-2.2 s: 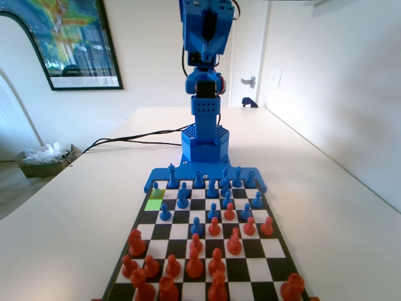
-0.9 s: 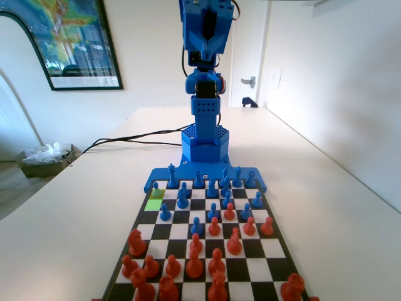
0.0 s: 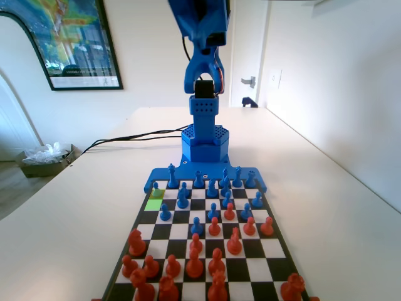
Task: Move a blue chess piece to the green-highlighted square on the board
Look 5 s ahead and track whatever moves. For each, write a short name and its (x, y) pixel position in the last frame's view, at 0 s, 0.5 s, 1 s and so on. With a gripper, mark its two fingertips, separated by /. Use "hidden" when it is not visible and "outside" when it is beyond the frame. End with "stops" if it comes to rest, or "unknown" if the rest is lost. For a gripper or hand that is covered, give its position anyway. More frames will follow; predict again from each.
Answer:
blue king: (172, 177) (172, 177) (172, 177) (172, 177) (172, 177) (172, 177) (172, 177) (172, 177) hidden (122, 182) (95, 209)
gripper: (183, 86)/(183, 86) (163, 129)/(163, 129) (145, 148)/(145, 148) (136, 169)/(136, 169) (136, 191)/(141, 191) (152, 197)/(159, 197) (154, 199)/(161, 199) (151, 202)/(156, 201) (154, 201)/(155, 201) (162, 195)/(163, 195) (155, 204)/(157, 204)

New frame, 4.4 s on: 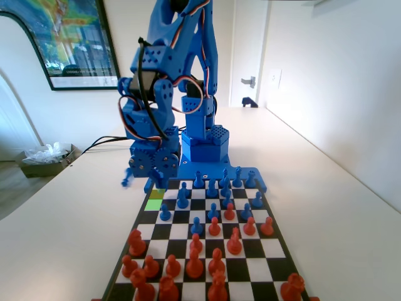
blue pawn: (160, 186) (156, 191) (152, 196) (148, 201) (148, 204) (147, 206) (150, 203) (154, 199) stops
blue king: (128, 176) (100, 204) (73, 231) (46, 259) (76, 258) (106, 257) (112, 257) stops
gripper: (161, 196)/(162, 196) (157, 201)/(158, 201) (149, 209)/(150, 209) (146, 214)/(147, 215) (145, 219)/(146, 219) (148, 218)/(150, 218) (149, 213)/(150, 213) (152, 210)/(153, 210) (150, 211)/(152, 211) (153, 207)/(156, 207) (152, 194)/(155, 194)

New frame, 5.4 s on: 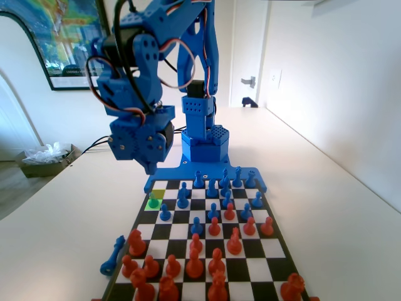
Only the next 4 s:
gripper: (147, 182)/(147, 182) (135, 168)/(135, 168) (135, 152)/(136, 152) (168, 104)/(168, 104) (195, 69)/(195, 69) (204, 76)/(204, 76) (201, 77)/(201, 77) stops

